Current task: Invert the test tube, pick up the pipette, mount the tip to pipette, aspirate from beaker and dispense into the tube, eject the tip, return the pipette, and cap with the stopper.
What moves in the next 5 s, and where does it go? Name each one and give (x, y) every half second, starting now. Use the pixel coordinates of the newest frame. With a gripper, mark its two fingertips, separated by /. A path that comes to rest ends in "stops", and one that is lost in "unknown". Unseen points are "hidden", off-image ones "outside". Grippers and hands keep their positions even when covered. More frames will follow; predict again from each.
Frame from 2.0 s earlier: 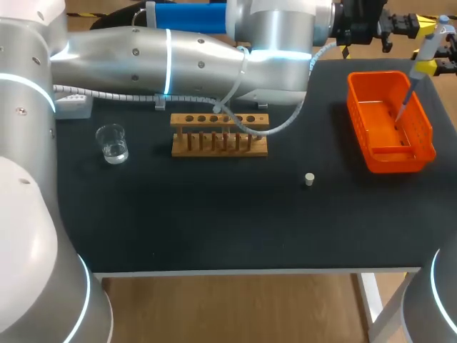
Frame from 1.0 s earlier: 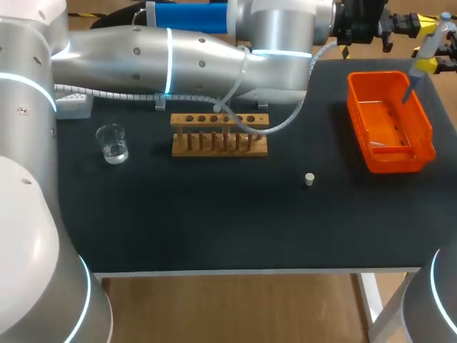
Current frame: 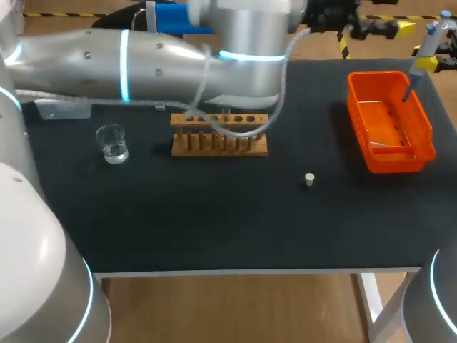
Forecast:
grey and blue pipette: (427, 53) (427, 53) (427, 53) (427, 53) (427, 53) (427, 53) (421, 58) (396, 69) (347, 85) (312, 91) (291, 93)
robot's left gripper: outside/(413, 24) (345, 24)/(355, 53) (298, 57)/(308, 85) (268, 71)/(278, 98) (257, 73)/(268, 100) stops
robot's right gripper: (414, 61)/(411, 54) (414, 61)/(411, 54) (414, 61)/(411, 54) (414, 61)/(411, 54) (414, 61)/(411, 54) (414, 61)/(411, 54) (413, 61)/(411, 54) (383, 83)/(379, 75) (332, 95)/(330, 87) (301, 101)/(298, 93) (273, 104)/(271, 96)

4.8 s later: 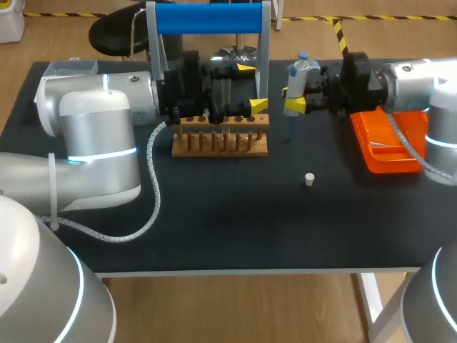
grey and blue pipette: (296, 93) (283, 94) (271, 95) (258, 96) stops
robot's left gripper: (257, 72)/(267, 99) (257, 72)/(267, 99) (257, 72)/(267, 99) (257, 72)/(267, 99) (260, 80)/(264, 91) stops
robot's right gripper: (284, 102)/(282, 94) (262, 105)/(260, 97) (252, 107)/(250, 100) (246, 107)/(243, 99) (244, 108)/(241, 100) (244, 109)/(241, 100) (267, 123)/(256, 95) (294, 87)/(295, 63) (262, 49)/(273, 26) (238, 39)/(251, 18) (231, 39)/(243, 17)

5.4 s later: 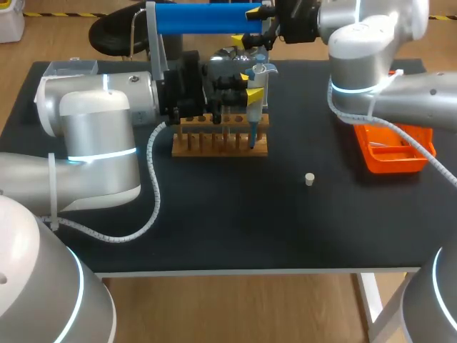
grey and blue pipette: (256, 97) (250, 94) (204, 83) (156, 67) (160, 56) (169, 47) (172, 41) (173, 38) (174, 36) stops
robot's left gripper: (261, 82)/(263, 89) (260, 82)/(263, 89) (205, 68)/(210, 74) (154, 51)/(160, 56) (156, 42)/(164, 46) (167, 32)/(175, 35) (170, 24)/(179, 26) (167, 21)/(176, 22) stops

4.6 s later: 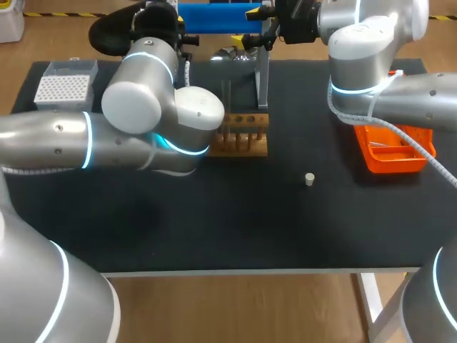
robot's left gripper: (168, 18)/(177, 19) (167, 18)/(177, 19) (168, 18)/(177, 18) (169, 18)/(178, 18) (169, 20)/(178, 21) (168, 15)/(177, 16) (168, 16)/(177, 16) (168, 18)/(177, 18) (169, 20)/(177, 20) (161, 19)/(190, 20) (161, 3)/(196, 6)

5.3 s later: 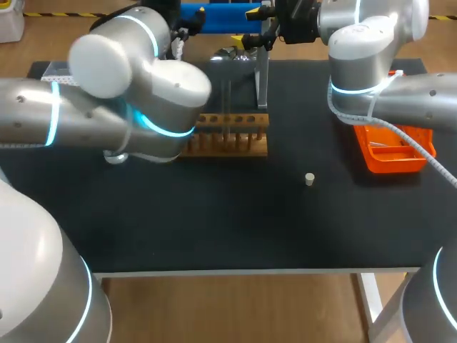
robot's left gripper: (165, 1)/(199, 9) (161, 6)/(191, 25) (180, 30)/(198, 56) (195, 54)/(203, 81) (211, 67)/(220, 93) (225, 72)/(232, 97) (236, 81)/(241, 105) (238, 85)/(242, 109) (236, 87)/(241, 110) stops

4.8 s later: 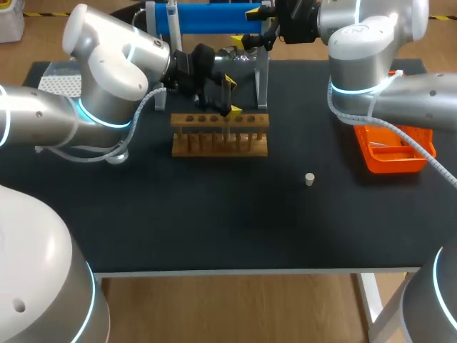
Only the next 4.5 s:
robot's right gripper: (231, 39)/(243, 18) (231, 39)/(243, 18) (239, 36)/(252, 14) (284, 64)/(296, 41) (322, 116)/(334, 92) (326, 157)/(339, 131) (314, 175)/(328, 150) (308, 183)/(324, 159) (303, 186)/(320, 163) (301, 186)/(316, 168)

